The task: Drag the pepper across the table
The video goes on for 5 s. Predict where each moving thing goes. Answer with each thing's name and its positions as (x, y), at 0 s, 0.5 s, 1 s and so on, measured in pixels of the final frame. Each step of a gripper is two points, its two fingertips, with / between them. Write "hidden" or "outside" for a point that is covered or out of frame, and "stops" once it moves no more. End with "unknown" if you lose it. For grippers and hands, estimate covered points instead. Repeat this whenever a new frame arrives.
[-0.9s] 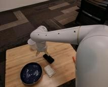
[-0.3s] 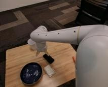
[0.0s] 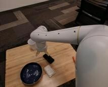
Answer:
robot's right gripper: (38, 57)/(48, 56) (38, 57)/(48, 56) (38, 57)/(48, 56) (38, 57)/(48, 56) (38, 57)/(48, 56) (38, 58)/(49, 56) (43, 57)/(53, 54) (51, 56)/(60, 50) (52, 56)/(60, 50) (58, 57)/(66, 51) (67, 59)/(75, 54)

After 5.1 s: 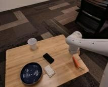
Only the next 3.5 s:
orange pepper: (77, 63) (77, 63) (77, 63) (78, 63) (81, 64) (81, 64) (84, 64) (86, 64)
robot's right gripper: (69, 59)/(77, 54) (74, 62)/(83, 58) (76, 64)/(85, 61) (82, 65)/(92, 62) (92, 62)/(104, 59) (77, 62)/(86, 58) (78, 64)/(86, 60) (88, 63)/(97, 59)

